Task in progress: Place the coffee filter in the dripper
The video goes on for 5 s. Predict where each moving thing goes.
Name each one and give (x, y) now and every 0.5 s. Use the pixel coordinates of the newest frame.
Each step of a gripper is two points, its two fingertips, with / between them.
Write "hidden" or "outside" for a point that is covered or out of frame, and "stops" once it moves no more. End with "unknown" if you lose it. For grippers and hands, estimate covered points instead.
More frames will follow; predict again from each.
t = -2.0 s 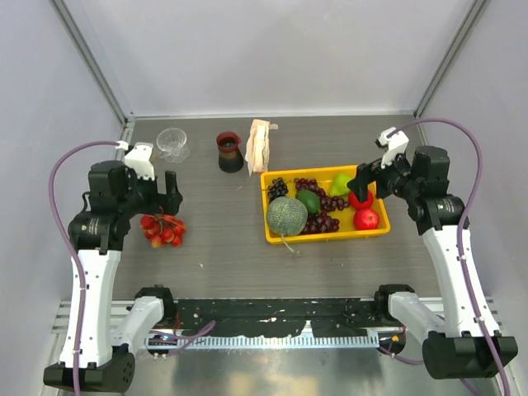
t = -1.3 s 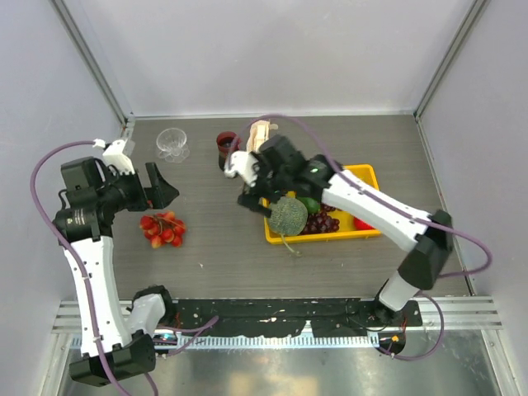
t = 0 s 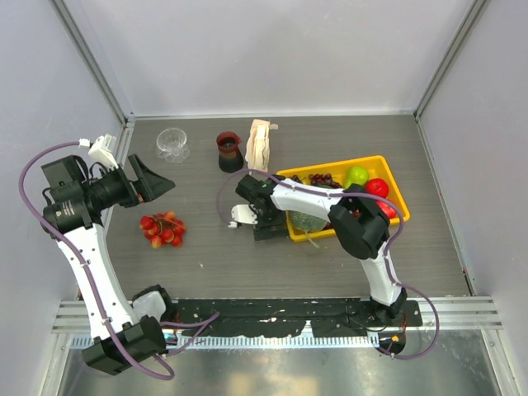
yellow tray of fruit: (342, 198) (384, 194) (398, 193) stops
dark red-rimmed carafe: (230, 153) (230, 153) (230, 153) (230, 153) (230, 153) (230, 153) (231, 153) (230, 158) (228, 176) (233, 215) (255, 221)
robot's left gripper: (153, 188)/(173, 182) (154, 190)/(173, 183) (143, 182)/(166, 178) (167, 135)/(189, 146) (196, 133)/(211, 149) (215, 142)/(226, 161) (223, 138)/(231, 159) (228, 139)/(235, 157) (221, 160)/(229, 176) (227, 202)/(238, 220) (248, 203)/(260, 222)
robot's right gripper: (285, 233)/(281, 208) (324, 211)/(325, 187) (326, 203)/(331, 179) (314, 197)/(326, 172) (318, 202)/(333, 179) (318, 201)/(333, 179) (318, 203)/(334, 180) (318, 203)/(334, 180) (319, 205)/(335, 182) (322, 208)/(338, 185) (324, 210)/(340, 187)

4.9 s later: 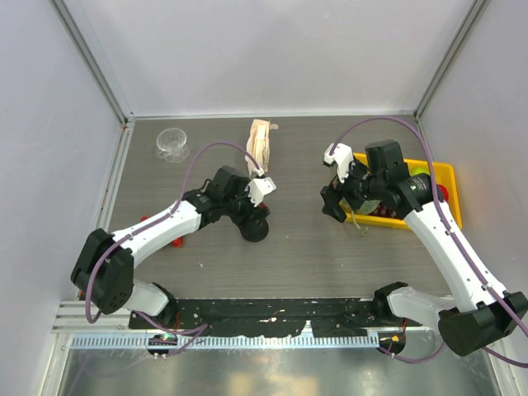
clear coffee dripper: (172, 145) (172, 145) (172, 145) (172, 145) (172, 145) (172, 145) (175, 144) (181, 143) (182, 147) (193, 140) (238, 190)
robot's left gripper: (246, 205)/(258, 224) (251, 203)/(266, 225) (247, 210)/(259, 234) (188, 187)/(209, 204) (139, 150)/(158, 158) (146, 146)/(162, 154) (152, 147)/(164, 154) (168, 152)/(170, 154) (168, 158)/(171, 159) (172, 151)/(174, 154) (217, 198)/(218, 202)
robot's right gripper: (324, 210)/(340, 187) (325, 211)/(341, 188) (325, 212)/(341, 189) (327, 215)/(343, 191) (327, 217)/(343, 193) (327, 218)/(343, 194) (327, 218)/(343, 195) (328, 217)/(344, 195) (328, 217)/(344, 195) (329, 219)/(345, 196) (329, 226)/(345, 203)

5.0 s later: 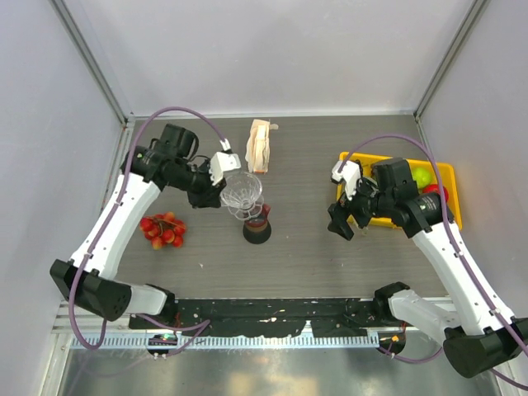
clear coffee dripper: (243, 195) (247, 198) (252, 202) (254, 203) stops
robot's left gripper: (219, 200)/(220, 204) (230, 207)/(231, 211) (233, 206)/(234, 210) (233, 206)/(234, 210) (232, 208)/(234, 212) (232, 208)/(234, 212) (232, 212)/(233, 216) (232, 211)/(234, 217) (234, 211)/(236, 220) (234, 214)/(237, 223) (231, 209)/(239, 233)

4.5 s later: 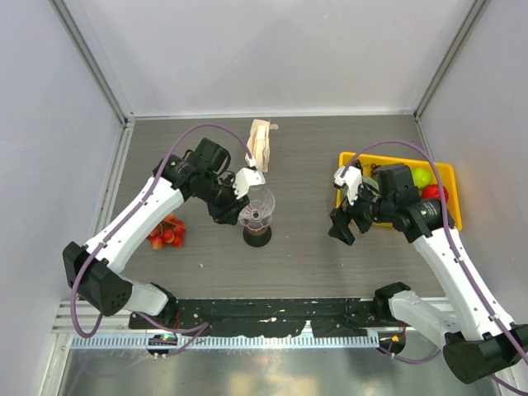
robot's left gripper: (234, 214)/(237, 223) (231, 208)/(239, 234) (207, 186)/(220, 215) (193, 150)/(218, 166) (184, 157)/(209, 172) (211, 143)/(224, 153) (228, 155)/(235, 158) (235, 149)/(242, 151) (241, 152)/(247, 154) (244, 153)/(247, 154) (247, 154)/(247, 154)
robot's right gripper: (330, 233)/(345, 209) (330, 232)/(345, 209) (330, 233)/(345, 209) (332, 224)/(348, 200) (332, 188)/(353, 167) (330, 171)/(352, 153) (328, 170)/(350, 153) (325, 169)/(346, 152) stops

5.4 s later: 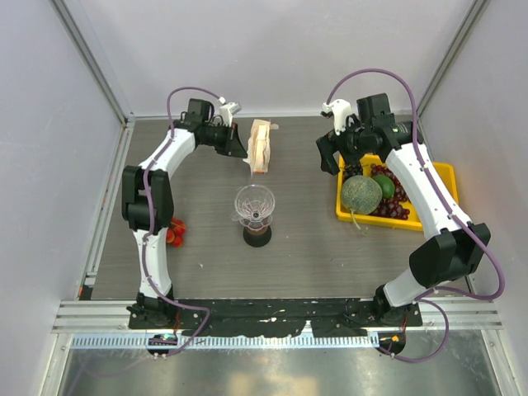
white paper coffee filter: (251, 145) (249, 145) (247, 140) (267, 143) (283, 146) (293, 127) (299, 100) (285, 114) (289, 111) (290, 135) (289, 162)
robot's left gripper: (247, 156)/(247, 156) (246, 153)/(246, 153) (235, 147)/(236, 147) (235, 129)/(235, 129) (254, 161)/(254, 161) (258, 146)/(259, 164) (233, 112)/(250, 116) (268, 114)/(282, 103) (278, 107)/(278, 107) (272, 125)/(272, 125) (270, 153)/(270, 154)
robot's right gripper: (323, 169)/(343, 152) (322, 169)/(343, 152) (318, 166)/(337, 149) (311, 144)/(329, 119) (302, 157)/(313, 126) (301, 160)/(301, 159) (315, 114)/(315, 114) (295, 118)/(295, 118) (282, 132)/(283, 131) (301, 147)/(325, 111) (301, 187)/(309, 149)

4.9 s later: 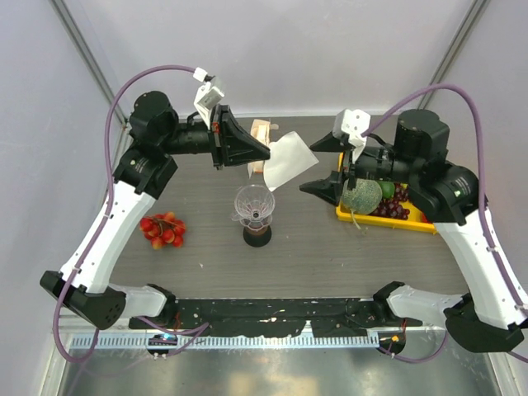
white paper coffee filter: (289, 161) (290, 174) (286, 182) (282, 188) (279, 192) (279, 194) (278, 195) (277, 194) (276, 193) (274, 192) (270, 189)
robot's left gripper: (270, 153)/(270, 153) (275, 166)/(275, 166) (263, 168)/(263, 186) (264, 176)/(264, 183) (267, 177)/(267, 182) (268, 178)/(267, 184) (268, 181)/(267, 191) (269, 185)/(269, 192) (271, 191)/(271, 191) (264, 189)/(264, 189) (269, 185)/(269, 198)
robot's right gripper: (301, 186)/(310, 148) (292, 178)/(293, 170) (288, 188)/(288, 187) (284, 192)/(284, 191) (283, 194)/(283, 194) (282, 195)/(282, 195) (282, 195)/(282, 195) (282, 195)/(282, 195) (282, 203)/(281, 188) (290, 203)/(290, 202) (284, 196)/(284, 196)

